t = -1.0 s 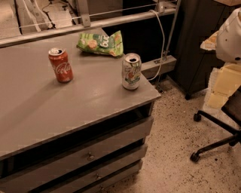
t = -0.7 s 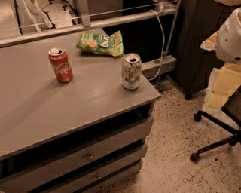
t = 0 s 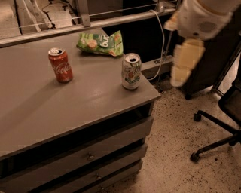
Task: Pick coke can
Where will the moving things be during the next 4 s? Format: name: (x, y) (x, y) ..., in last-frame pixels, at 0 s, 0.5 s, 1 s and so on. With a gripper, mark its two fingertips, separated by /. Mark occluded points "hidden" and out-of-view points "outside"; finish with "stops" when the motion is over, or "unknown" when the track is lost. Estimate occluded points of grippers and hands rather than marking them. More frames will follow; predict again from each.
red Coca-Cola can: (61, 65) (61, 65) (61, 65) (61, 65) (61, 65) (61, 65) (61, 65) (61, 63) (60, 58)
robot gripper with yellow fingers: (176, 84)/(165, 27) (127, 59)/(112, 4) (88, 51)/(78, 0) (87, 54)/(76, 3) (81, 66)/(64, 13) (76, 70)/(65, 24) (67, 71)/(61, 32) (60, 68)/(59, 43) (57, 63)/(59, 43)

